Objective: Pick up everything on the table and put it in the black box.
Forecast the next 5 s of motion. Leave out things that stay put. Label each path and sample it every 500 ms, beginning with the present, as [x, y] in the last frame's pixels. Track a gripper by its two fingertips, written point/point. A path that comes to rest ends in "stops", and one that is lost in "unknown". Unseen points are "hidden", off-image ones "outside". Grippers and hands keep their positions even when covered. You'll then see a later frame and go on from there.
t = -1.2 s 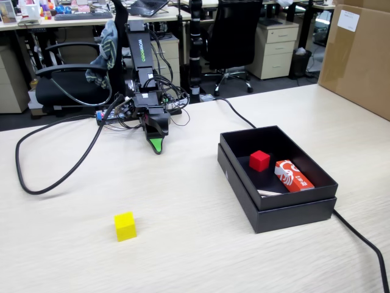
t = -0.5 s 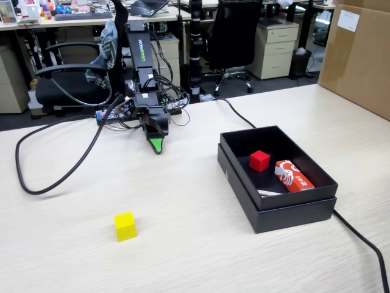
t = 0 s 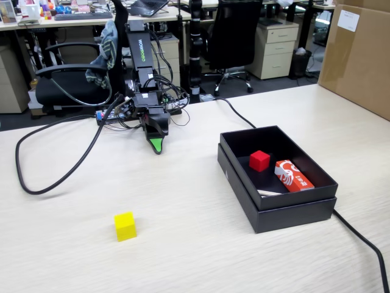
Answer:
yellow cube: [125, 226] [125, 226] [125, 226] [125, 226] [125, 226] [125, 224] [125, 212] [181, 165] [253, 139] [248, 161] [249, 168]
black robot gripper: [158, 153]/[157, 137] [158, 153]/[158, 137] [148, 142]/[152, 141] [132, 162]/[131, 170] [125, 210]/[124, 225] [126, 218]/[126, 233] [126, 211]/[127, 222] [179, 166]/[188, 172] [246, 140]/[263, 143] [242, 161]/[257, 168] [241, 162]/[261, 168]

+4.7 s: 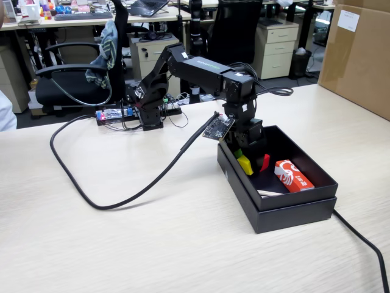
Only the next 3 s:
black robot gripper: [241, 165]/[256, 173] [241, 159]/[265, 164] [193, 107]/[211, 92] [182, 122]/[193, 107] [171, 138]/[176, 122] [160, 153]/[158, 137] [160, 153]/[158, 137]

